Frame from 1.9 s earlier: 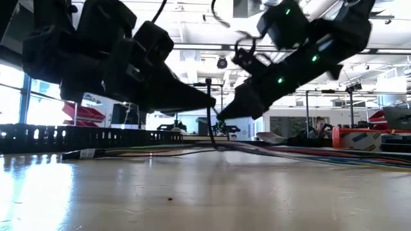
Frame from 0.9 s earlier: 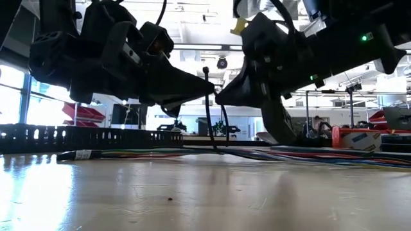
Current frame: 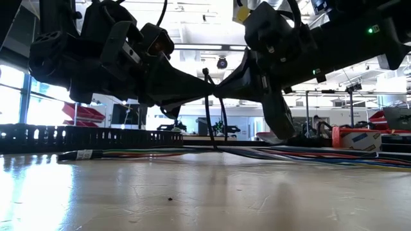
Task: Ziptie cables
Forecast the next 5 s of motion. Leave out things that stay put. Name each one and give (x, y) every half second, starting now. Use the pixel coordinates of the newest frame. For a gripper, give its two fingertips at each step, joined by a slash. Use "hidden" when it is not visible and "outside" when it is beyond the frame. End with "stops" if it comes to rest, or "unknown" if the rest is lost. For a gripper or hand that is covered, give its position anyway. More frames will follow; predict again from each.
black zip tie: (215, 114) (214, 112) (213, 111) (212, 108) (211, 104) (211, 104) (212, 105) (213, 107) (213, 107) (209, 104) (207, 96)
multicolored cable bundle: (236, 152) (234, 151) (233, 150) (232, 148) (230, 144) (229, 144) (228, 146) (226, 148) (225, 149) (225, 145) (224, 139)
robot's left gripper: (215, 91)/(215, 91) (214, 90)/(214, 90) (212, 90)/(212, 90) (210, 85)/(210, 85) (207, 83)/(207, 83) (207, 83)/(207, 83) (209, 83)/(209, 83) (209, 83)/(209, 83) (210, 82)/(210, 82) (210, 82)/(210, 82) (207, 72)/(207, 72)
robot's right gripper: (214, 93)/(214, 93) (212, 86)/(212, 86) (213, 86)/(213, 86) (210, 85)/(210, 85) (209, 81)/(209, 81) (214, 82)/(214, 82) (213, 83)/(213, 83) (217, 90)/(217, 90) (214, 89)/(214, 89) (205, 77)/(205, 77) (203, 75)/(203, 75)

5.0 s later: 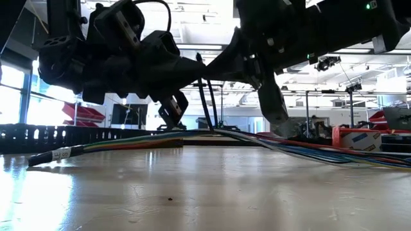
black zip tie: (207, 96) (207, 94) (205, 99) (204, 102) (204, 105) (202, 109) (198, 114) (198, 113) (201, 110) (229, 128) (253, 120)
multicolored cable bundle: (224, 139) (223, 140) (220, 145) (218, 149) (217, 152) (220, 151) (216, 153) (215, 155) (214, 157) (214, 157) (217, 151)
robot's left gripper: (207, 72)/(207, 72) (208, 75)/(208, 75) (208, 76)/(208, 76) (207, 78)/(207, 78) (206, 84)/(206, 84) (203, 94)/(203, 94) (204, 97)/(204, 97) (205, 99)/(205, 99) (208, 99)/(208, 99) (238, 121)/(238, 120) (276, 119)/(276, 119)
robot's right gripper: (203, 75)/(203, 75) (201, 70)/(201, 70) (197, 71)/(197, 71) (207, 101)/(206, 83) (203, 107)/(203, 105) (202, 92)/(202, 92) (197, 95)/(197, 95) (195, 92)/(195, 91) (248, 98)/(242, 85) (247, 70)/(247, 84) (274, 90)/(280, 107)

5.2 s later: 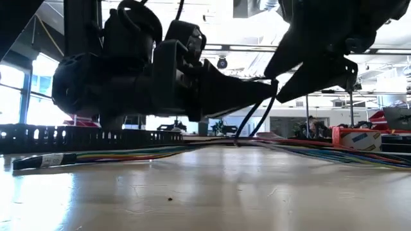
black zip tie: (257, 108) (258, 122) (255, 126) (251, 127) (247, 128) (245, 128) (245, 127) (244, 126) (245, 122) (247, 118) (247, 118)
multicolored cable bundle: (218, 148) (218, 154) (215, 157) (212, 158) (210, 159) (209, 159) (209, 159) (209, 159) stops
robot's left gripper: (276, 94)/(276, 94) (275, 104)/(275, 104) (274, 122)/(275, 122) (273, 78)/(273, 75) (265, 93)/(264, 95) (257, 116)/(254, 118) (255, 119)/(254, 119) (254, 121)/(254, 121) (260, 104)/(256, 105) (273, 93)/(270, 94) (268, 101)/(268, 102)
robot's right gripper: (265, 78)/(276, 99) (265, 105)/(281, 123) (266, 108)/(267, 109) (272, 109)/(273, 109) (268, 96)/(268, 97) (261, 108)/(262, 109) (276, 93)/(275, 96) (275, 124)/(276, 124) (272, 107)/(272, 107) (269, 104)/(269, 104) (283, 106)/(283, 106)

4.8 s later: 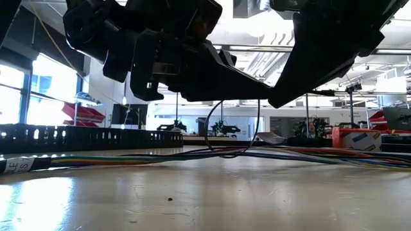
black zip tie: (247, 116) (247, 123) (247, 130) (249, 136) (258, 133) (271, 134) (299, 145) (302, 142) (302, 147) (305, 151) (298, 139)
multicolored cable bundle: (207, 156) (206, 157) (205, 159) (204, 160) (203, 158) (202, 157) (199, 157) (199, 154) (196, 155) (195, 156) (192, 158)
robot's left gripper: (272, 94)/(271, 94) (258, 122)/(258, 123) (254, 130)/(253, 131) (254, 130)/(253, 131) (254, 130)/(253, 131) (249, 138)/(248, 139) (244, 146)/(243, 146) (243, 147)/(242, 147) (242, 148)/(242, 148) (240, 151)/(239, 151) (224, 162)/(224, 163)
robot's right gripper: (270, 104)/(270, 104) (377, 113)/(377, 113) (329, 64)/(328, 66) (261, 135)/(265, 130) (262, 132)/(262, 132) (408, 115)/(408, 115) outside (292, 103)/(297, 104) (248, 148)/(253, 144) (256, 151)/(256, 151) (365, 160)/(365, 160)

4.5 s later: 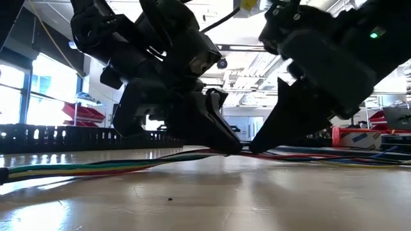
black zip tie: (305, 151) (298, 139) (290, 127) (287, 129) (289, 139) (289, 139) (289, 139) (289, 136) (288, 125) (287, 114) (284, 106)
multicolored cable bundle: (195, 156) (192, 158) (189, 160) (187, 161) (187, 161) (187, 161) (187, 161) (188, 160) (188, 153) (189, 146) (188, 142)
black slotted cable duct: (89, 139) (89, 139) (89, 139) (89, 139) (89, 139) (106, 139) (121, 139) (125, 140) stops
robot's left gripper: (240, 151)/(239, 151) (224, 162)/(224, 163) (227, 143)/(218, 144) (190, 94)/(189, 95) (141, 129)/(145, 131) (143, 144)/(145, 144) (162, 129)/(162, 128) (169, 115)/(167, 111) (133, 95)/(127, 90) (179, 113)/(179, 107) (182, 179)/(185, 179)
robot's right gripper: (256, 151)/(256, 151) (365, 160)/(365, 160) (379, 127)/(377, 127) (381, 40)/(356, 56) (341, 73)/(328, 75) (330, 71)/(318, 75) (289, 136)/(276, 128) (273, 171)/(264, 166) (278, 168)/(278, 168) (255, 82)/(255, 82) (261, 86)/(261, 86)

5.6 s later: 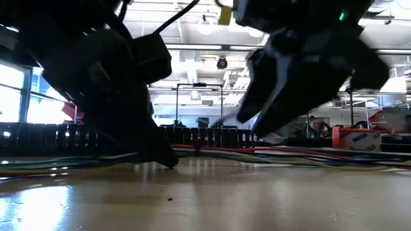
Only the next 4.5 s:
black zip tie: (273, 112) (282, 122) (290, 131) (305, 106) (321, 72) (306, 53) (180, 98) (115, 136) (133, 142) (169, 148)
multicolored cable bundle: (180, 154) (182, 144) (184, 133) (206, 112) (233, 89) (219, 74) (170, 79) (146, 98) (147, 117) (159, 129)
robot's left gripper: (176, 167)/(176, 167) (187, 102)/(187, 101) (171, 150)/(171, 146) (174, 164)/(178, 162) (147, 180)/(148, 180) (108, 174)/(108, 174) (56, 90)/(56, 90) (43, 118)/(43, 118) (49, 120)/(43, 122) (63, 117)/(56, 119)
robot's right gripper: (252, 131)/(239, 119) (231, 156)/(225, 145) (263, 148)/(263, 148) (267, 109)/(267, 109) (300, 66)/(300, 66) (319, 61)/(319, 61) (243, 66)/(243, 66) (212, 102)/(212, 102) (211, 107)/(211, 107) (222, 115)/(222, 115)

